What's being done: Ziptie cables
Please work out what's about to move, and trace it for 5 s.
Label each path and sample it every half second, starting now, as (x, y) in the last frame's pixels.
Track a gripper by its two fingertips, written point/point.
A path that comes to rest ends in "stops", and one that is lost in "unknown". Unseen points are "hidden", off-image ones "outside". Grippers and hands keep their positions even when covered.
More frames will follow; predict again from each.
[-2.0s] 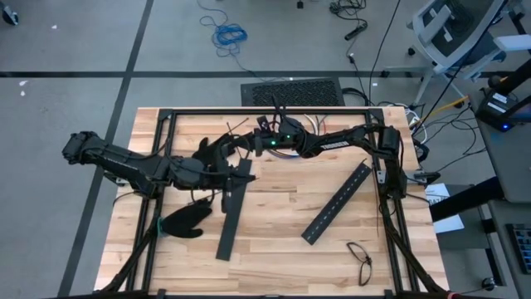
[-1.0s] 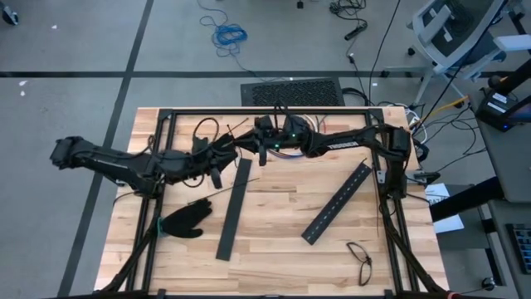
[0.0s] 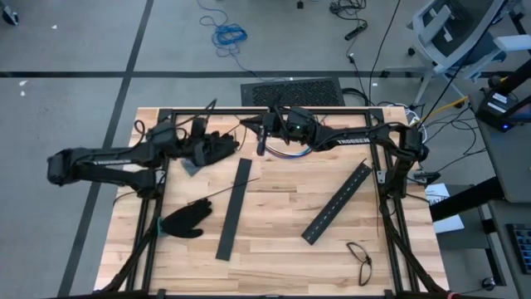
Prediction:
black zip tie: (243, 134) (245, 131) (246, 129) (246, 131) (243, 134) (242, 132) (242, 133) (242, 133) (242, 136) (240, 127) (238, 109)
robot's left gripper: (239, 143)/(239, 143) (239, 142)/(239, 142) (232, 137)/(232, 137) (242, 138)/(242, 138) (243, 139)/(243, 139) (241, 130)/(241, 130) (240, 133)/(240, 133) (240, 136)/(240, 136) (244, 144)/(244, 144) (240, 139)/(240, 139) (236, 121)/(236, 121)
robot's right gripper: (241, 121)/(241, 121) (247, 110)/(247, 110) (251, 116)/(251, 116) (241, 118)/(241, 118) (240, 119)/(240, 119) (243, 116)/(243, 116) (244, 112)/(244, 112) (241, 118)/(241, 118) (239, 125)/(239, 125) (241, 112)/(241, 112) (232, 99)/(232, 99)

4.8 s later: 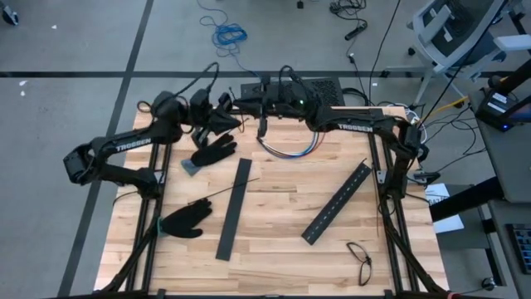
black zip tie: (238, 113) (238, 104) (238, 103) (237, 102) (237, 103) (235, 105) (235, 102) stops
robot's left gripper: (240, 124)/(240, 124) (232, 115)/(232, 115) (233, 112)/(233, 112) (235, 117)/(235, 117) (235, 112)/(235, 112) (229, 111)/(229, 111) (229, 110)/(229, 110) (230, 101)/(230, 101) stops
robot's right gripper: (233, 102)/(233, 102) (238, 94)/(238, 94) (237, 97)/(237, 97) (237, 91)/(237, 91) (237, 91)/(237, 91) (238, 92)/(238, 92) (239, 81)/(239, 81) (238, 86)/(238, 86) (234, 84)/(234, 84) (233, 87)/(233, 87) (232, 90)/(232, 90)

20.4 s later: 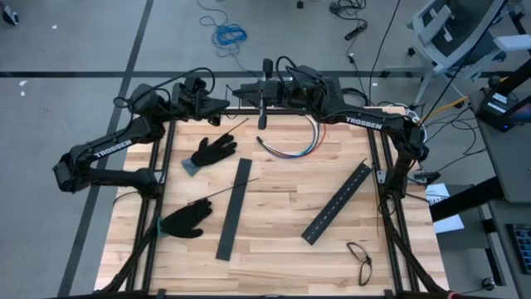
robot's right gripper: (234, 91)/(234, 91) (234, 91)/(234, 91) (233, 94)/(233, 94) (233, 98)/(233, 98) (233, 96)/(233, 96) (234, 92)/(234, 92) (240, 92)/(240, 92) (241, 83)/(241, 83) (237, 83)/(237, 83) (237, 84)/(237, 84) (236, 91)/(236, 91)

